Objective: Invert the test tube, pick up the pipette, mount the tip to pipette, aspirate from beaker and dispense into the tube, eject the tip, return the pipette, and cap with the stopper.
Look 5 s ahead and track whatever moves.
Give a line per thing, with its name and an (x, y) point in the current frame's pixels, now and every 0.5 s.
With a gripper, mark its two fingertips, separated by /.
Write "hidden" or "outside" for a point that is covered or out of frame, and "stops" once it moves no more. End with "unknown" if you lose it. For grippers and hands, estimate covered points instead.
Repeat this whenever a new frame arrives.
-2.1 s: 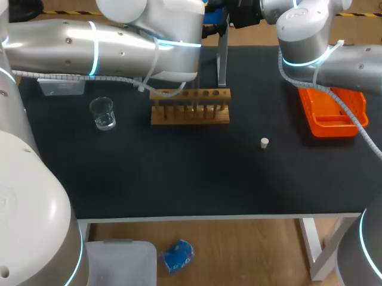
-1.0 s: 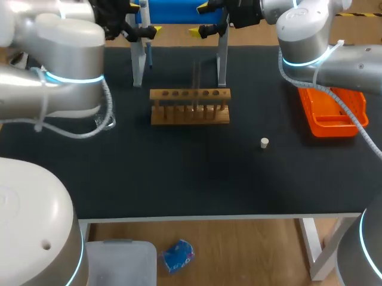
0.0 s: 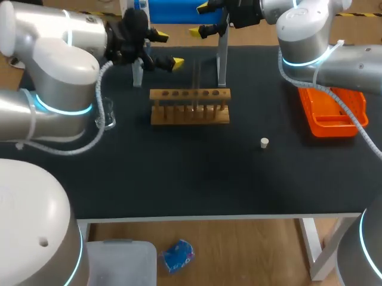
robot's left gripper: (170, 40)/(182, 60) (172, 53)/(185, 72) stops
robot's right gripper: (188, 32)/(195, 12) (189, 32)/(195, 12) (189, 32)/(195, 12) (205, 35)/(209, 12) (257, 80)/(262, 60) (271, 86)/(276, 64) (283, 107)/(287, 87) (284, 142)/(288, 120) (287, 155)/(292, 133) (282, 155)/(286, 137) (274, 154)/(277, 136)

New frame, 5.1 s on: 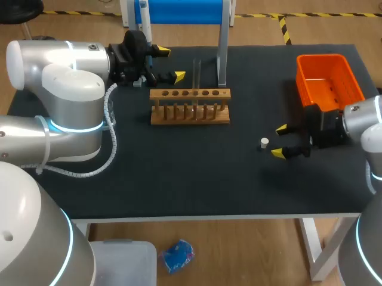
small white stopper: (264, 143) (264, 143) (264, 143) (264, 143) (264, 143) (264, 143) (264, 142) (263, 136) (264, 118) (263, 99) (259, 88)
robot's right gripper: (272, 153)/(275, 135) (265, 151)/(268, 135) (263, 152)/(266, 138) (259, 150)/(262, 137) (259, 148)/(261, 139) (259, 148)/(261, 138) (260, 144)/(260, 140) (259, 140)/(260, 136) (260, 124)/(261, 119) (260, 98)/(261, 93) (268, 95)/(269, 90)

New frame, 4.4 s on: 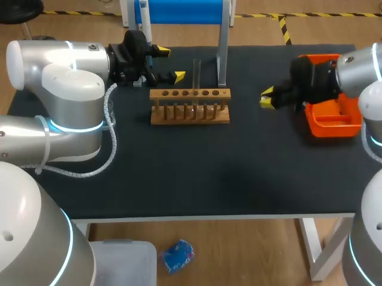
small white stopper: (264, 101) (259, 90) (255, 79) (227, 63) (204, 54) (199, 56) (199, 56) stops
robot's right gripper: (260, 104)/(261, 99) (267, 95)/(268, 90) (258, 86)/(259, 81) (215, 59)/(216, 54) (198, 55)/(198, 51) (195, 57)/(195, 53) (193, 59)/(193, 55) (194, 60)/(194, 56) (192, 58)/(192, 53) (193, 59)/(193, 55) (195, 62)/(195, 58)

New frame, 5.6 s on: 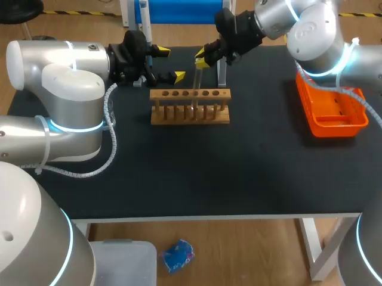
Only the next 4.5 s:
robot's right gripper: (195, 66)/(195, 62) (194, 69)/(194, 52) (194, 63)/(195, 46) (195, 53)/(195, 52) (195, 53)/(195, 53) (194, 57)/(194, 57) (194, 60)/(194, 60) (194, 60)/(194, 60) (195, 52)/(195, 52) (206, 46)/(206, 37)

